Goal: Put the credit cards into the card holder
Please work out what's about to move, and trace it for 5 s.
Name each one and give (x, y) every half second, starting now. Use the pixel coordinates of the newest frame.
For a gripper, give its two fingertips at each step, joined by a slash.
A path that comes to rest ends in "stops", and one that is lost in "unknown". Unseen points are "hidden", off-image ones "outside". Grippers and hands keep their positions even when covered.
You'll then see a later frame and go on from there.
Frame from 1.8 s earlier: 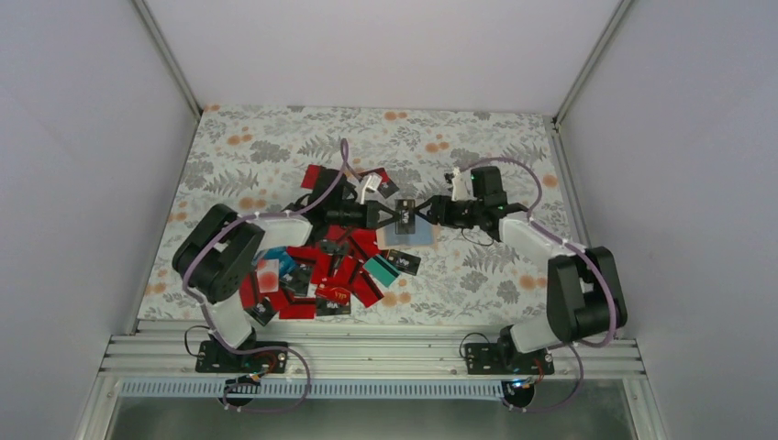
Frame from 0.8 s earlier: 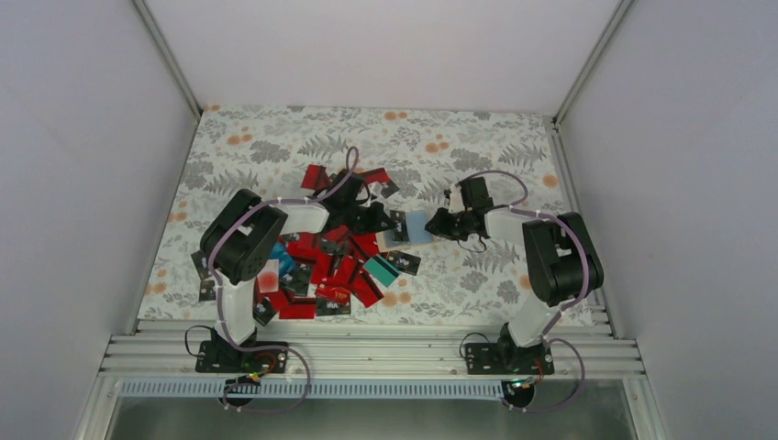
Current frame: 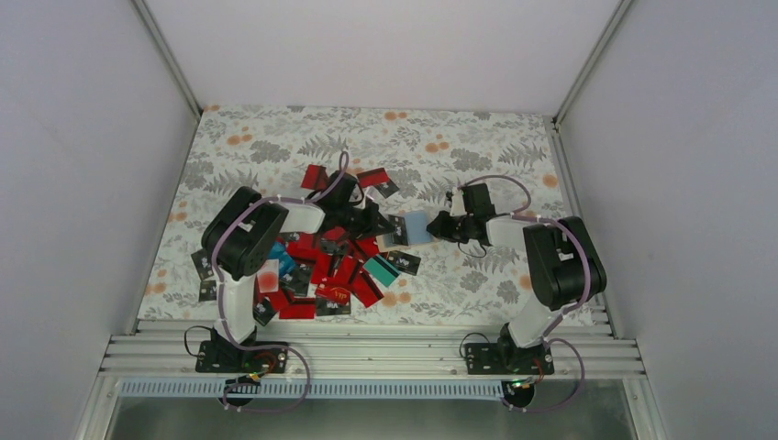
black credit card: (395, 230) (393, 232) (393, 229) (396, 228) (397, 229) (399, 231) (402, 231) (406, 231) (408, 233) stops
robot's right gripper: (428, 230)/(431, 231) (426, 240)/(430, 241) (426, 240)/(429, 241) (424, 239)/(427, 240) (424, 239)/(427, 240) (424, 239)/(427, 240) (424, 239)/(427, 240) (420, 238)/(428, 241) (430, 242)/(439, 244) stops

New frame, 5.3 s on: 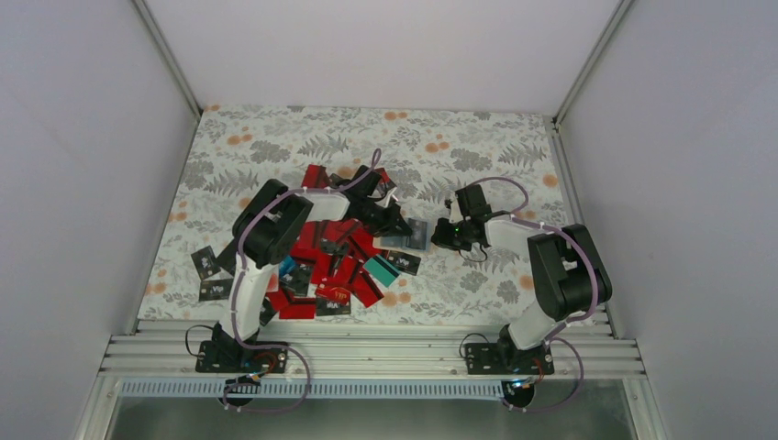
black credit card: (415, 233) (415, 233) (413, 234) (411, 235) (399, 235) stops
robot's left gripper: (410, 234)/(411, 234) (410, 235)/(411, 235) (407, 235)/(417, 232) (402, 235)/(421, 230) (388, 234)/(417, 230) (379, 224)/(400, 226) (389, 229)/(391, 230) stops
robot's right gripper: (432, 239)/(434, 240) (432, 240)/(434, 240) (433, 241)/(435, 242) (434, 238)/(436, 238) (426, 226)/(432, 228) (413, 226)/(419, 227) (409, 233)/(414, 235) stops

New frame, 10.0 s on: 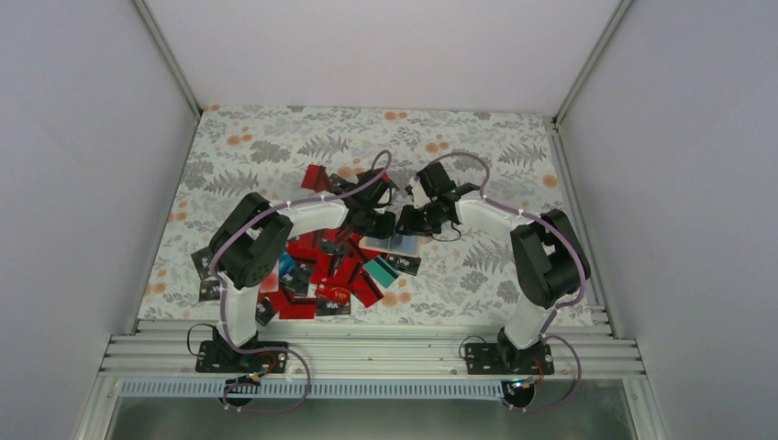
robot's left gripper: (391, 233)/(391, 233) (388, 231)/(389, 232) (376, 230)/(377, 230) (349, 229)/(349, 229) (336, 253)/(340, 253) (319, 274)/(333, 274) (318, 287)/(323, 287) (319, 290)/(322, 290) stops
robot's right gripper: (396, 230)/(404, 231) (391, 229)/(399, 229) (382, 230)/(390, 230) (363, 222)/(372, 222) (375, 233)/(385, 233) (364, 263)/(374, 262) (353, 282)/(362, 281) (345, 285)/(356, 283) (341, 286)/(352, 285) (340, 288)/(351, 287) (335, 302)/(345, 301)

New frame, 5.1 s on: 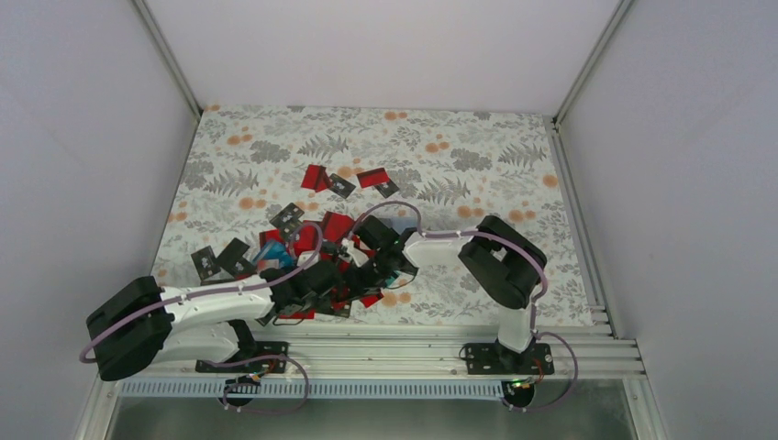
black credit card: (333, 306) (336, 306) (339, 307) (343, 310) stops
red credit card with gold logo: (333, 293) (337, 295) (340, 297) (351, 300) (368, 303) stops
robot's left gripper: (317, 292)/(321, 292) (320, 293)/(323, 292) (326, 288)/(329, 288) (339, 290)/(343, 290) (365, 291)/(368, 291) (357, 290)/(361, 291) (339, 296)/(344, 297) stops
robot's right gripper: (336, 301)/(347, 300) (336, 285)/(348, 282) (332, 296)/(343, 294) (344, 296)/(356, 294) (374, 290)/(386, 289) (374, 304)/(388, 305) (358, 323)/(374, 329) (352, 324)/(367, 333) (352, 322)/(363, 330) (349, 323)/(358, 330) (349, 324)/(355, 328)

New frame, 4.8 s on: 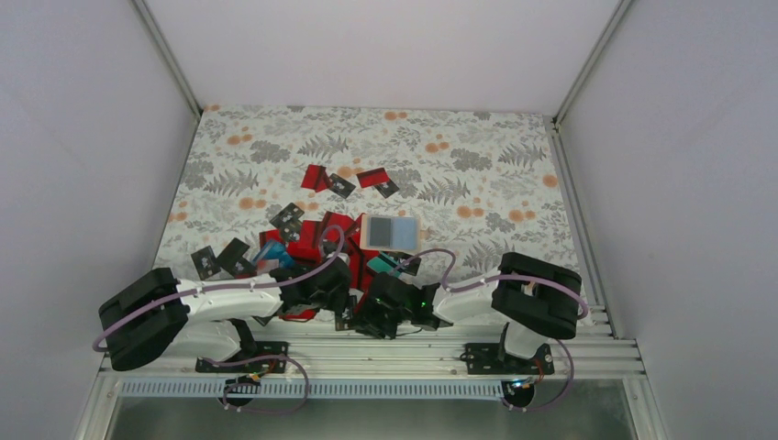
black credit card: (344, 314) (340, 311) (335, 290) (343, 235) (374, 205) (398, 189) (396, 188) (399, 188) (390, 201) (387, 218) (387, 223)
robot's left gripper: (341, 294)/(345, 295) (339, 293)/(343, 294) (328, 285)/(333, 285) (319, 230)/(330, 230) (346, 194)/(357, 195) (375, 184)/(381, 188) (384, 186)/(385, 188) (387, 187)/(387, 187) (381, 199)/(381, 199) (379, 218)/(380, 218) (382, 221)/(383, 221)
robot's right gripper: (349, 324)/(356, 328) (344, 322)/(348, 324) (330, 309)/(331, 309) (339, 259)/(340, 259) (394, 213)/(394, 213) (405, 206)/(406, 206) (405, 207)/(405, 207) (405, 206)/(406, 205) (412, 203)/(425, 204) (410, 216)/(423, 220) (410, 224)/(421, 228)

